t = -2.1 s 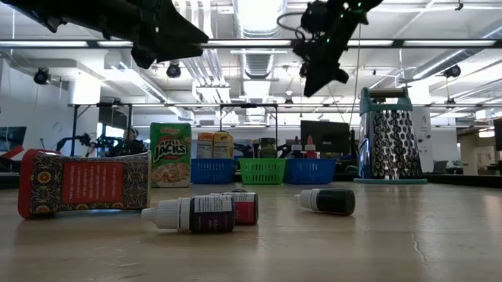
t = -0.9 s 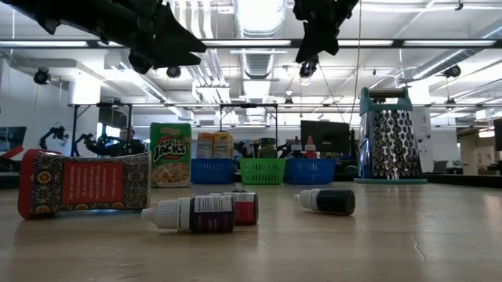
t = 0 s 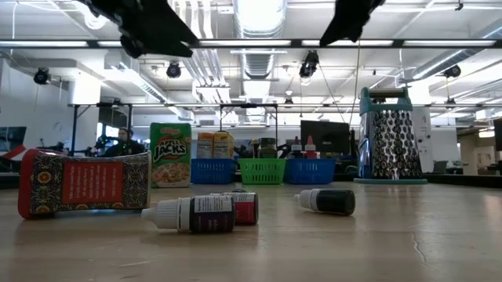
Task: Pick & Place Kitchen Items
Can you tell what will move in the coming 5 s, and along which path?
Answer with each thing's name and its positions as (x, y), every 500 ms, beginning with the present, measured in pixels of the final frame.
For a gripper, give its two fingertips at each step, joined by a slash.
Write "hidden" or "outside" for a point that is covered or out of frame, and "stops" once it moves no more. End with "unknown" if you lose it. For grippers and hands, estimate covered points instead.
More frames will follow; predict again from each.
robot's left gripper: (192, 53)/(196, 40) (183, 40)/(185, 25) (183, 41)/(187, 27) (183, 51)/(192, 38) (182, 64)/(188, 52) (180, 60)/(182, 47) stops
robot's right gripper: (320, 46)/(320, 46) (336, 36)/(336, 37) (334, 37)/(334, 37) (322, 39)/(322, 39) (311, 69)/(311, 69) (317, 98)/(318, 98) (303, 112)/(313, 119) (290, 112)/(311, 124) (292, 130)/(311, 140) (295, 167)/(313, 172) (305, 199)/(321, 200)

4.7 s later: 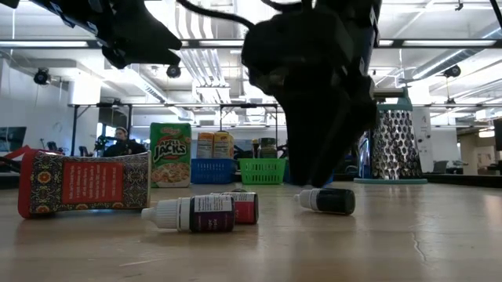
small dark green dropper bottle with white cap: (326, 201) (334, 200) (344, 200) (382, 197) (375, 195) (365, 195) stops
robot's left gripper: (179, 59)/(181, 45) (178, 64)/(180, 50) (177, 65)/(180, 51) (176, 69)/(178, 55) stops
robot's right gripper: (302, 182)/(318, 184) (311, 205)/(324, 205) (317, 206)/(323, 206) (323, 206)/(323, 206) (342, 114)/(343, 117) (366, 134)/(373, 135) (369, 159)/(365, 158) (354, 154)/(341, 153) (358, 170)/(343, 166) (364, 212)/(345, 202) (365, 206)/(351, 199)

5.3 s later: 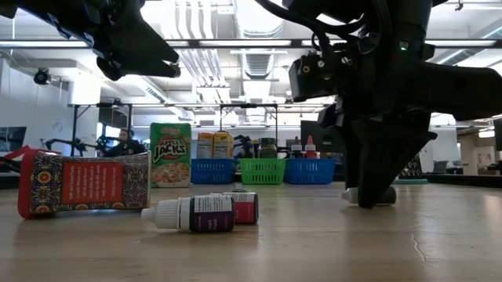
small dark green dropper bottle with white cap: (369, 196) (369, 193) (331, 100) hidden hidden hidden hidden hidden hidden hidden hidden
robot's left gripper: (175, 72)/(178, 57) (175, 71)/(178, 57) (180, 61)/(184, 48) (190, 32)/(191, 12) outside outside outside outside outside outside outside
robot's right gripper: (365, 205)/(355, 200) (360, 200)/(355, 197) (317, 110)/(314, 113) outside outside outside outside outside outside outside outside

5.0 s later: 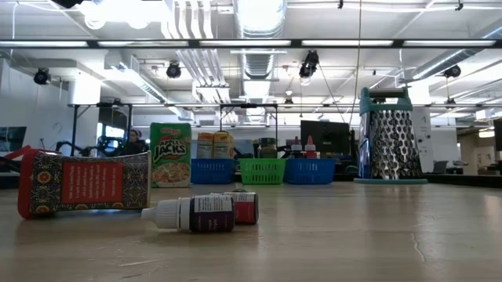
robot's left gripper: outside outside (202, 44)/(201, 39) (182, 53)/(182, 47) (171, 74)/(172, 73) (187, 96)/(178, 102) (196, 129)/(182, 137) (199, 141)/(184, 145) (209, 158)/(194, 162) (203, 174)/(187, 177) (202, 186)/(185, 189)
robot's right gripper: outside outside outside (272, 2)/(275, 15) (269, 71)/(274, 75) (300, 84)/(304, 85) (333, 82)/(337, 82) (344, 77)/(350, 81) (346, 80)/(351, 82) (348, 83)/(353, 86) (349, 89)/(353, 91)

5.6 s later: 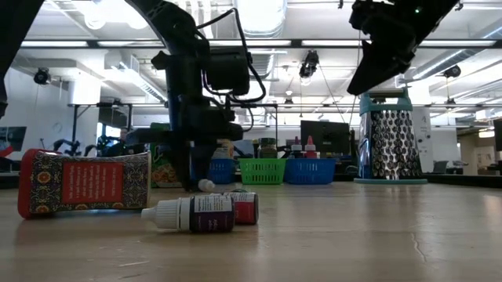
small dark green dropper bottle with white cap: (201, 186) (217, 177) (257, 149) (311, 95) (335, 48) (343, 21) (344, 16) (344, 16) (343, 18) (341, 47) (327, 81)
robot's left gripper: (198, 188)/(188, 190) (201, 189)/(193, 190) (243, 169)/(239, 164) (322, 86)/(321, 80) (338, 57)/(338, 53) (344, 34)/(345, 31) (345, 31)/(346, 28) (344, 31)/(346, 28) (344, 35)/(346, 30) (289, 89)/(294, 90) (248, 61)/(253, 55)
robot's right gripper: (349, 93)/(354, 95) (348, 92)/(351, 94) (348, 79)/(349, 82) (354, 38)/(354, 43) (352, 17)/(352, 29) (350, 12)/(350, 25) (344, 0)/(344, 11) (339, 9)/(339, 14) (339, 9)/(339, 13) (336, 43)/(337, 45) (321, 84)/(323, 85)

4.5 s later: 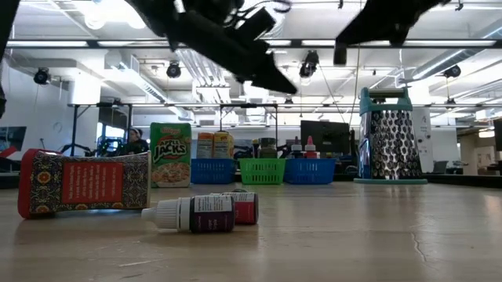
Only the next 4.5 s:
small dark green dropper bottle with white cap: (341, 47) (327, 81) (314, 97) (303, 111) (298, 134) (296, 148) hidden hidden hidden hidden
robot's left gripper: (289, 89)/(294, 90) (248, 61)/(253, 55) (231, 52)/(234, 44) stops
robot's right gripper: (336, 43)/(337, 45) (321, 84)/(323, 85) (313, 82)/(315, 83) (296, 109)/(298, 110) (291, 130)/(294, 130) (291, 147)/(293, 147) (291, 157)/(294, 157) (290, 163)/(292, 163) stops

